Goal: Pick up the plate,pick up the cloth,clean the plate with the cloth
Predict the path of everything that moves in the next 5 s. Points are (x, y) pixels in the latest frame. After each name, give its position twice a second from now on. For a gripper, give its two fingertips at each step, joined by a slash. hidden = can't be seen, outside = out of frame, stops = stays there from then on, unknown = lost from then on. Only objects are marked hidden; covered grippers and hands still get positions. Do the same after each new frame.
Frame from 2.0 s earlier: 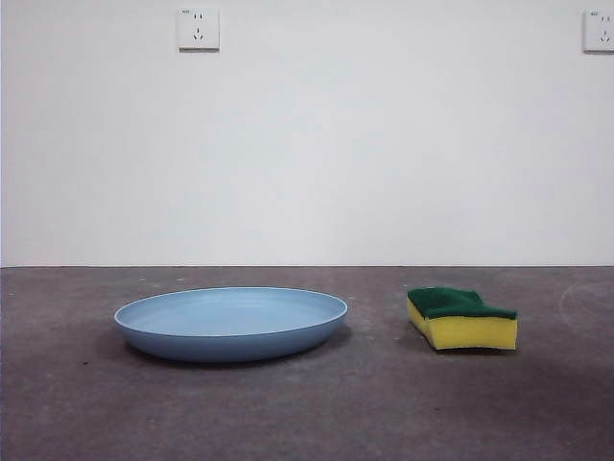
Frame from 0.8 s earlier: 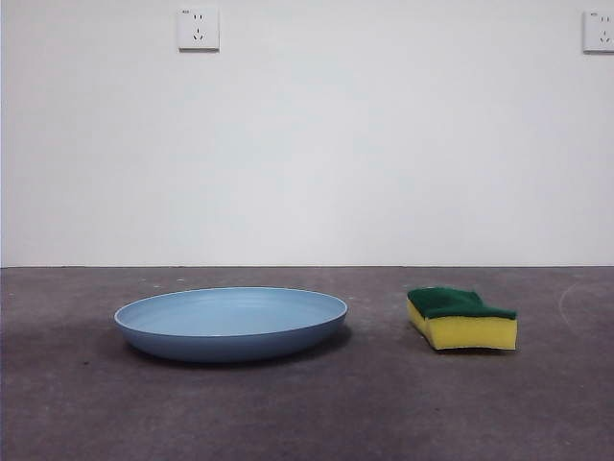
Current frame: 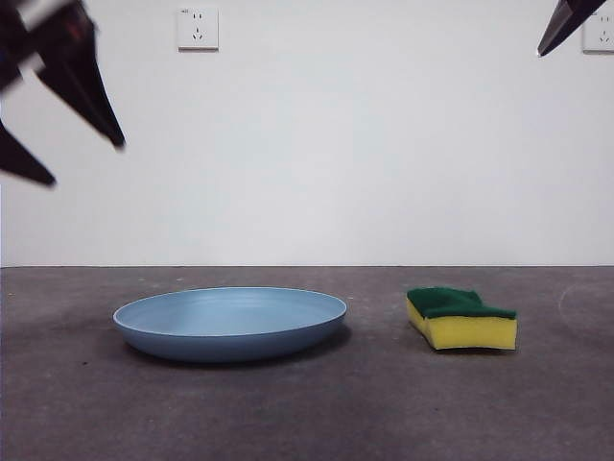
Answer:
blue plate: (230, 325) (230, 325) (230, 325) (230, 324) (227, 290) (205, 156) (181, 80) (198, 104) (255, 135) (283, 147) (289, 146)
yellow and green sponge: (460, 319) (460, 319) (460, 319) (460, 319) (460, 319) (460, 319) (458, 321) (416, 262) (332, 134) (331, 155) (366, 156)
left gripper: (121, 146)/(53, 182) (166, 233)/(101, 260) (178, 290)/(114, 310) (170, 311)/(128, 324) (150, 274)/(140, 273) (127, 131)/(118, 133) (99, 56)/(90, 60) (115, 78)/(107, 80) (167, 110)/(159, 109) (195, 112)/(187, 112) (202, 110)/(193, 110)
right gripper: (539, 54)/(612, 94) (539, 54)/(612, 94) (539, 54)/(612, 94) (536, 53)/(612, 96) (507, 67)/(582, 112) (448, 175)/(511, 195) (439, 289)/(482, 292) (412, 253)/(428, 252) (333, 124)/(345, 126) (336, 145)/(349, 146) (364, 153)/(377, 153)

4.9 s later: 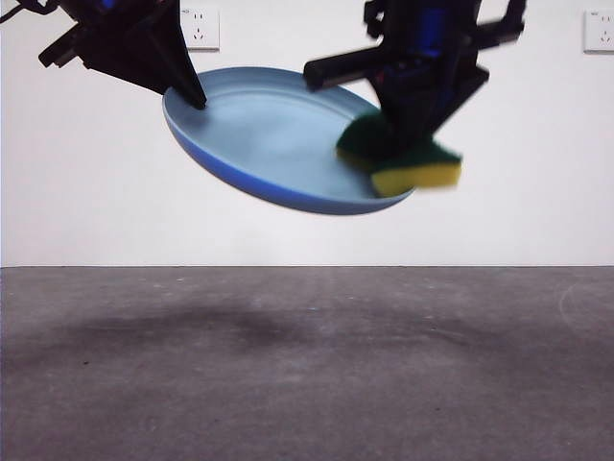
blue plate: (290, 141) (288, 159) (292, 154) (273, 155) (233, 249) (224, 312) (226, 320) stops
yellow and green sponge: (396, 156) (289, 158) (331, 149) (308, 78) hidden hidden hidden (407, 236) (415, 311) (427, 317) (427, 317)
left gripper: (202, 107)/(194, 107) (200, 119)/(192, 118) (201, 120)/(192, 120) (187, 121)/(178, 121) (158, 218)/(150, 217) (156, 286)/(136, 284) (171, 169)/(130, 176) (167, 29)/(107, 42) (131, 0)/(66, 6) outside outside
right gripper: (393, 154)/(407, 154) (290, 152)/(303, 152) (332, 143)/(345, 143) (311, 71)/(323, 73) outside outside outside (398, 225)/(420, 223) (389, 274)/(444, 272) outside outside

